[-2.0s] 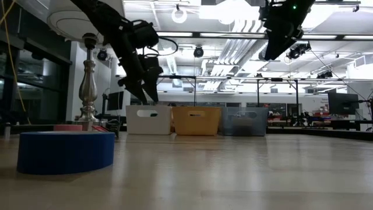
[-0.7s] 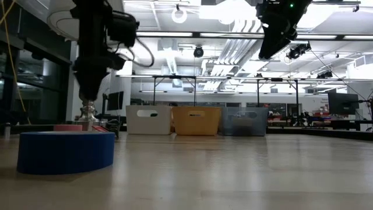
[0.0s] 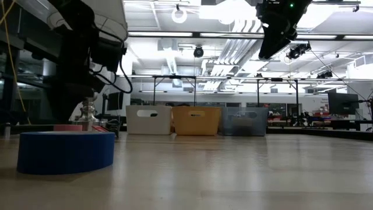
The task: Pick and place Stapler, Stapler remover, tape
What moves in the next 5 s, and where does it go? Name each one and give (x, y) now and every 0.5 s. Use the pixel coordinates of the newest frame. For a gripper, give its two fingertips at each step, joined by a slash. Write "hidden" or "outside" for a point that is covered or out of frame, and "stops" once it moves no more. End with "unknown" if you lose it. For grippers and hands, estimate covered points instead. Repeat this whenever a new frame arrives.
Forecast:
red tape roll: (68, 130) (68, 130) (67, 130) (62, 130) (75, 127) (124, 69) (165, 16) (166, 2) stops
robot's left gripper: (57, 116)/(63, 122) (62, 117)/(68, 122) (55, 125)/(62, 129) (53, 132)/(59, 135) (71, 132)/(72, 132) (147, 71)/(148, 70) (168, 20)/(168, 19) (169, 3)/(169, 2) stops
robot's right gripper: (260, 58)/(265, 59) (260, 58)/(265, 59) (260, 58)/(265, 59) (260, 58)/(265, 59) (260, 58)/(264, 59) (239, 34)/(240, 43) outside/(211, 7) outside outside outside outside

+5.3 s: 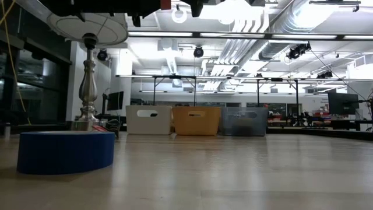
red tape roll: (166, 1) (167, 1) (183, 16) (216, 51) (233, 82) (237, 106) (238, 117) hidden hidden hidden hidden
robot's left gripper: (169, 3)/(169, 1) (169, 3)/outside (169, 6)/outside (167, 18)/(170, 11) (166, 24)/(169, 16) (165, 28)/(168, 21) (164, 33)/(168, 26) (163, 35)/(167, 29) (157, 42)/(162, 37) (144, 64)/(147, 57) (108, 74)/(112, 65)
robot's right gripper: outside outside outside/(173, 1) (216, 54)/(217, 55) (228, 85)/(229, 85) (228, 113)/(230, 113) (232, 119)/(233, 120) (229, 119)/(237, 121) (225, 106)/(236, 110) (227, 74)/(234, 79) (229, 63)/(235, 68)

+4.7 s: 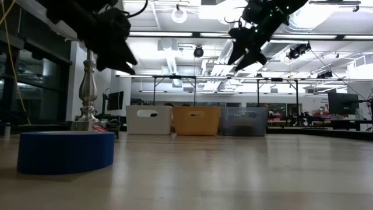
teal tape roll: hidden hidden hidden hidden hidden hidden hidden hidden (85, 40) (176, 15) (197, 8)
robot's left gripper: (133, 73)/(135, 64) (91, 75)/(96, 65) (33, 73)/(38, 57) outside outside outside outside outside (90, 50)/(91, 49) (175, 18)/(176, 18) (194, 14)/(195, 14)
robot's right gripper: (228, 66)/(235, 71) (228, 62)/(234, 68) (227, 60)/(232, 66) (227, 60)/(232, 66) (227, 59)/(231, 65) (227, 59)/(231, 65) (227, 59)/(231, 65) (227, 59)/(231, 66) (227, 56)/(229, 63) (218, 39)/(216, 48) (215, 14)/(207, 25)

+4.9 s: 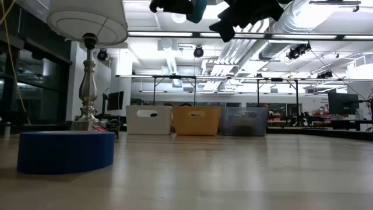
teal tape roll: (196, 8) (197, 7) (198, 7) (199, 6) (204, 19) (217, 55) (230, 85) (237, 102) (237, 108) (235, 112) (235, 112)
robot's left gripper: (193, 13)/(194, 13) (193, 19)/(194, 19) (195, 13)/(196, 12) (197, 11)/(198, 10) (192, 16)/(197, 15) (178, 16)/(181, 16) (176, 16)/(179, 17) (176, 16)/(179, 17) (175, 20)/(177, 20) stops
robot's right gripper: (216, 17)/(209, 28) (204, 3)/(198, 13) outside/(194, 3) outside (195, 5)/(195, 7) (209, 47)/(210, 48) (224, 90)/(225, 91) (228, 99)/(229, 99) (234, 109)/(235, 109) (232, 112)/(233, 112) (232, 112)/(233, 112)

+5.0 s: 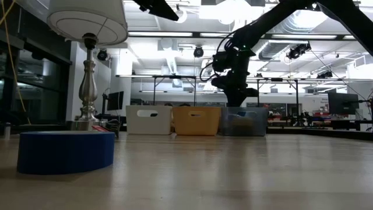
robot's left gripper: (174, 20)/(177, 21) (174, 20)/(177, 21) (174, 20)/(177, 20) (174, 20)/(177, 20) (174, 20)/(177, 20) (172, 24)/(175, 24) (163, 37)/(165, 35) (149, 46)/(151, 41) (124, 56)/(123, 49) (108, 88)/(104, 83) (86, 114)/(85, 105)
robot's right gripper: (232, 112)/(233, 112) (234, 120)/(236, 120) (231, 122)/(232, 122) (227, 121)/(230, 121) (222, 115)/(229, 117) (220, 90)/(228, 93) (221, 74)/(228, 78) (216, 62)/(222, 68) (216, 47)/(221, 54) (227, 28)/(232, 36) (234, 19)/(240, 28)

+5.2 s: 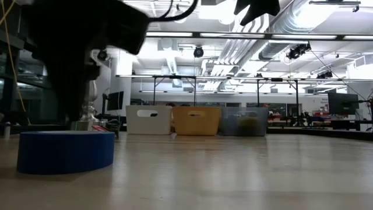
dark blue tape roll: (66, 152) (64, 152) (50, 143) (116, 102) (182, 60) (203, 41) (212, 28) (215, 18) (217, 9) (217, 5) (218, 8)
robot's left gripper: (73, 117)/(69, 106) (63, 143)/(56, 140) (61, 148)/(58, 147) (137, 108)/(138, 107) (186, 59)/(188, 58) (199, 49)/(201, 48) (208, 31)/(209, 30) (211, 25)/(212, 24) (213, 13)/(214, 12) (215, 9)/(216, 9) (214, 14)/(218, 12)
robot's right gripper: (235, 16)/(242, 26) (238, 9)/(243, 20) (239, 10)/(244, 20) (236, 20)/(240, 25) (219, 25)/(217, 34) (225, 32)/(222, 41) (225, 25)/(222, 35) (219, 9)/(215, 20) outside/(213, 4) outside outside/(215, 1)

